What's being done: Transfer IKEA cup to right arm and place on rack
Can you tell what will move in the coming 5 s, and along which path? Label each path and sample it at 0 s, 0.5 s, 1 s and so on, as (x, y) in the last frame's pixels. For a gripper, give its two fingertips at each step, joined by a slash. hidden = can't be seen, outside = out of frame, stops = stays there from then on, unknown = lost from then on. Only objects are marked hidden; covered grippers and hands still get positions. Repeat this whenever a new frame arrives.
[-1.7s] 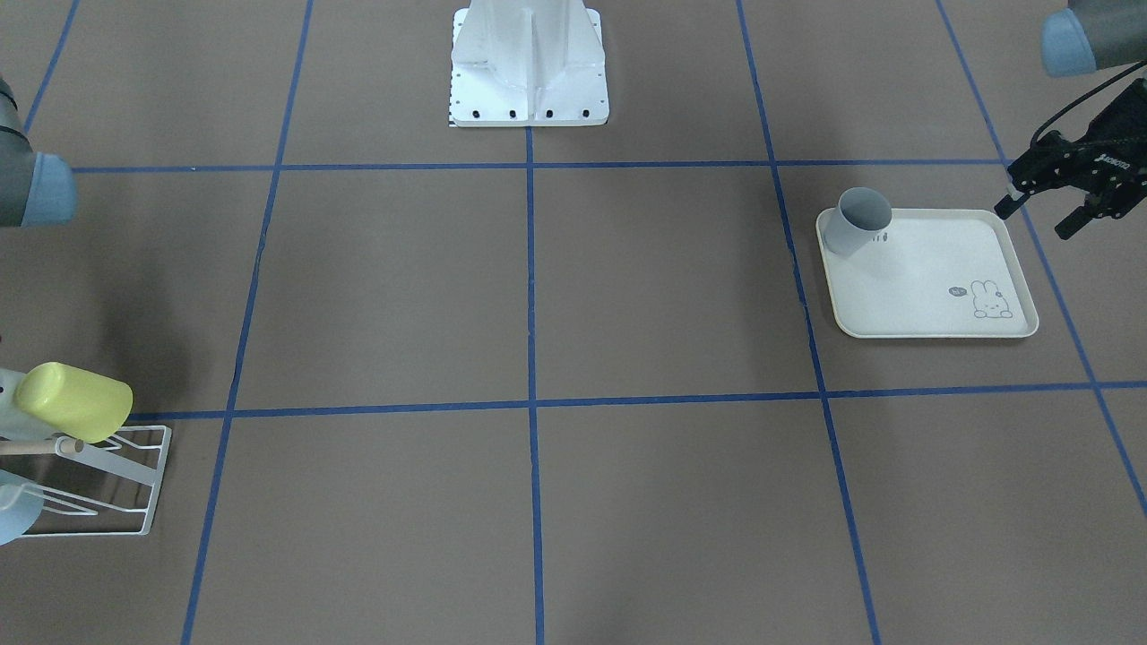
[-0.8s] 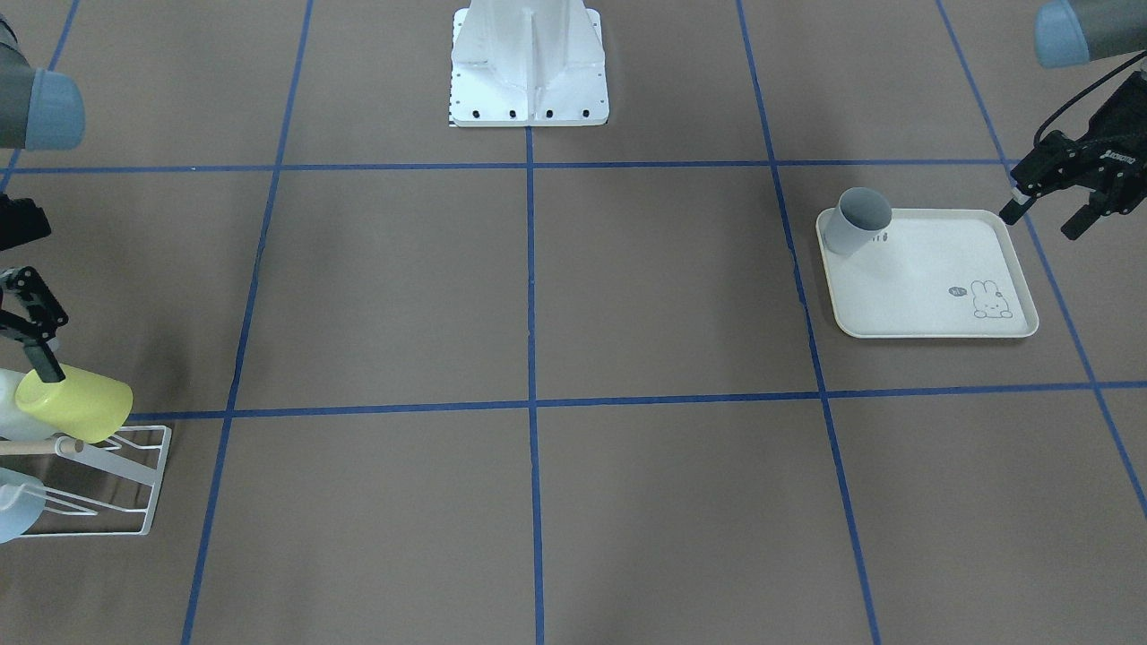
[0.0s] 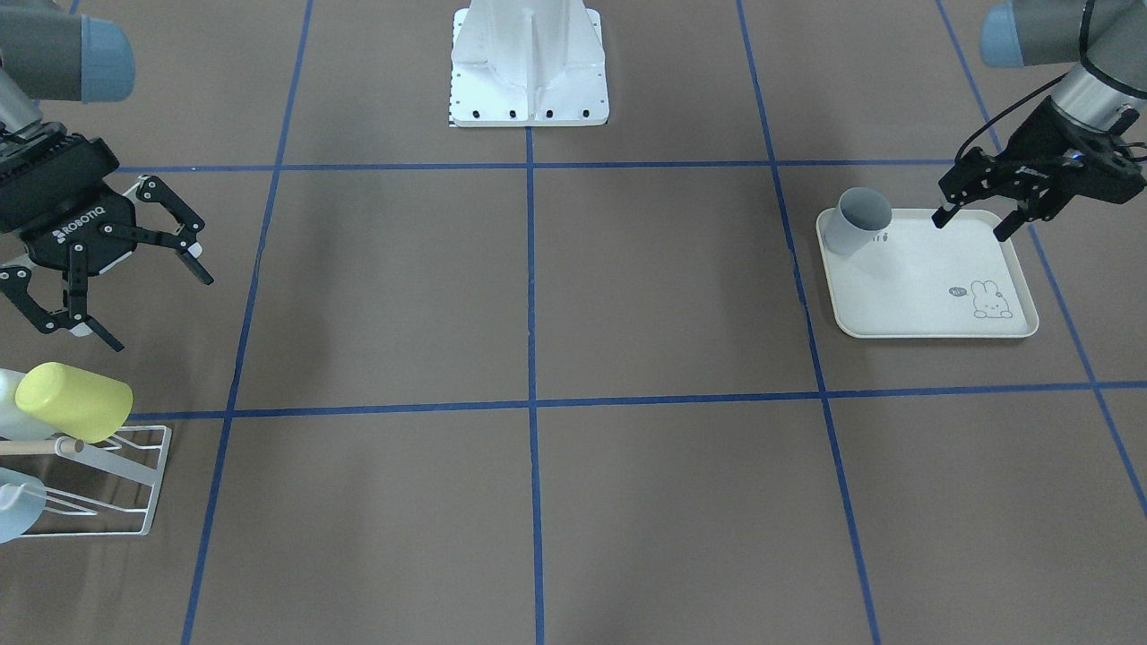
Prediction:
pale grey IKEA cup: (858, 222) (858, 222) (858, 222) (861, 223) (863, 225) (863, 220) (854, 196) (807, 166) (735, 131) (693, 111) (663, 103)
robot's left gripper: (994, 237)/(937, 224) (943, 231)/(888, 223) (920, 225)/(876, 218) (896, 222)/(869, 216) (887, 219)/(880, 218) (904, 222)/(903, 222) (907, 196)/(906, 195) (833, 168)/(832, 168) (775, 131)/(774, 130) (739, 110)/(738, 110) (693, 98)/(693, 98)
robot's right gripper: (207, 285)/(126, 345) (220, 281)/(141, 341) (223, 281)/(145, 340) (228, 281)/(151, 340) (229, 280)/(153, 340) (234, 278)/(159, 338) (268, 263)/(201, 325) (325, 240)/(272, 304) (422, 211)/(383, 274) (516, 172)/(487, 231) (586, 129)/(561, 184)

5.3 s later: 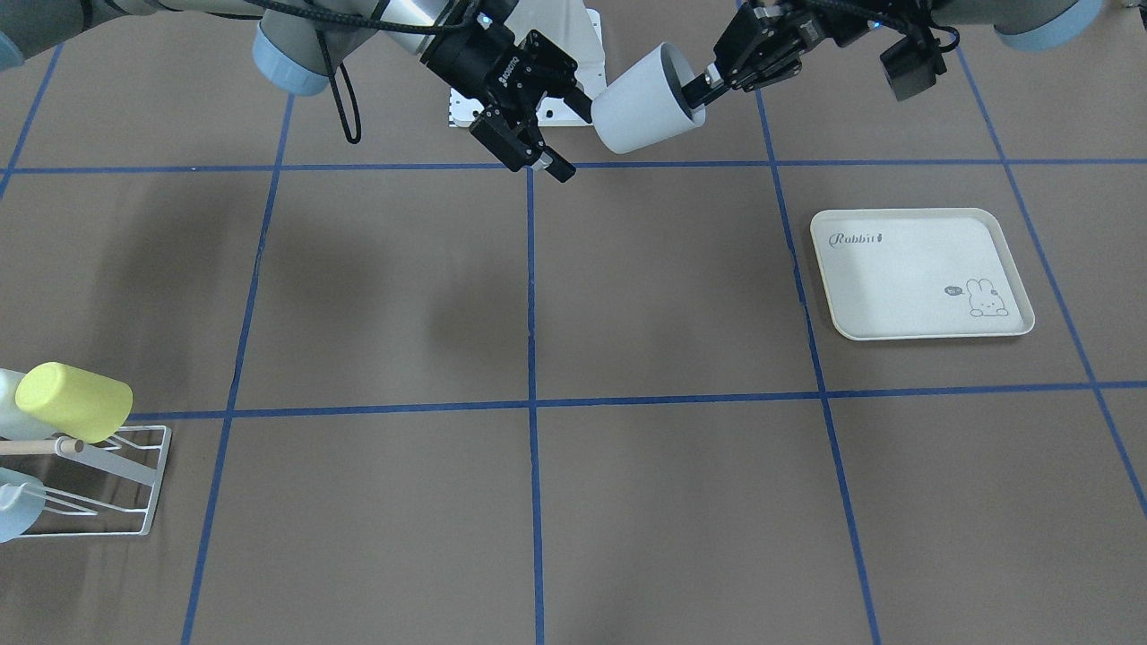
pale grey IKEA cup: (647, 100) (642, 101) (637, 102) (633, 103) (629, 104) (625, 105) (623, 105) (623, 104) (622, 102) (580, 157) (535, 217)
robot's left gripper: (690, 100)/(689, 100) (683, 103)/(682, 102) (677, 100)/(676, 99) (676, 104)/(675, 103) (670, 104)/(669, 103) (667, 109)/(666, 108) (666, 110)/(665, 109) (665, 107)/(664, 106) (682, 108)/(655, 88) (736, 130)/(702, 103) (838, 194)/(797, 171)
robot's right gripper: (595, 120)/(571, 174) (606, 105)/(585, 158) (613, 102)/(593, 151) (614, 107)/(594, 152) (614, 111)/(593, 154) (616, 109)/(596, 151) (616, 108)/(597, 149) (617, 109)/(601, 142) (615, 115)/(600, 145) (595, 144)/(576, 175) (528, 216)/(498, 248)

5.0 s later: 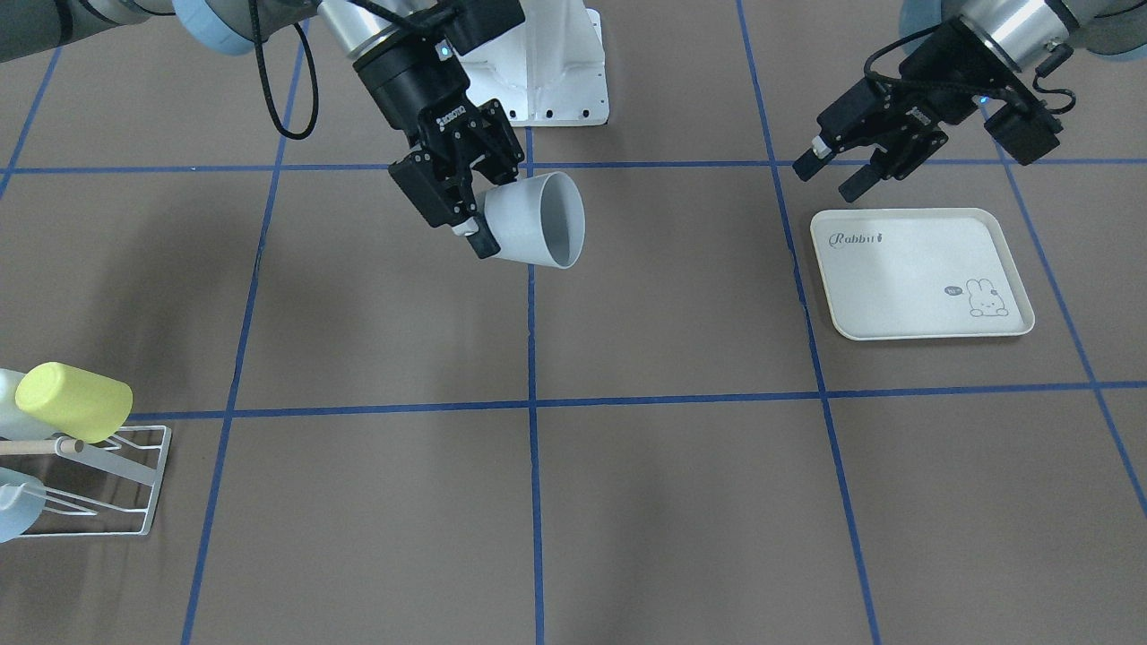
pale grey IKEA cup: (532, 220) (397, 282) (261, 344) (148, 405) (57, 463) (11, 494) (6, 500) (0, 505) (3, 509) (10, 507) (18, 506)
robot's left gripper: (843, 196)/(801, 174) (938, 224)/(885, 204) (959, 224)/(903, 204) stops
robot's right gripper: (523, 220)/(493, 253) (410, 287)/(373, 320) (237, 333)/(207, 374) (85, 384)/(76, 434) outside outside outside outside outside outside outside

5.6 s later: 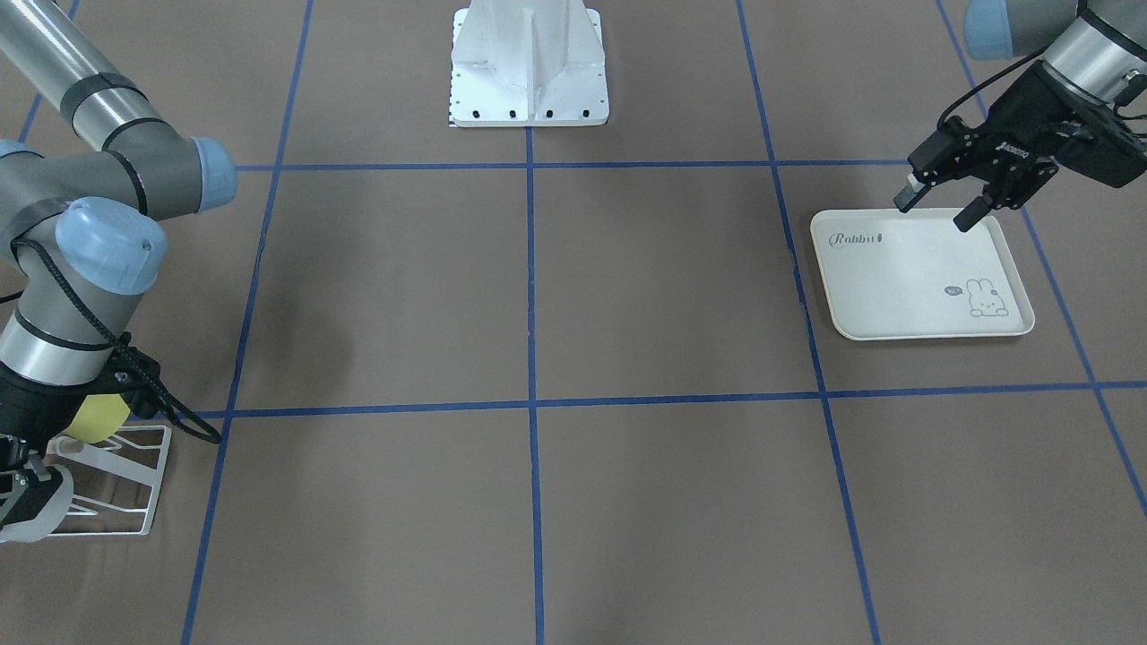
pale grey IKEA cup: (27, 503) (41, 509) stops
robot's left gripper: (957, 226)/(901, 208) (956, 227)/(901, 208) (957, 226)/(902, 207) (966, 228)/(910, 208) (1037, 233)/(972, 215) (1077, 229)/(1009, 211) (1098, 230)/(1030, 214) outside/(1135, 192) outside outside outside
robot's right gripper: outside outside outside/(4, 552) (32, 465)/(2, 538) (154, 394)/(48, 453) (291, 351)/(183, 392) (306, 329)/(204, 364) (208, 335)/(96, 379) (101, 343)/outside outside outside

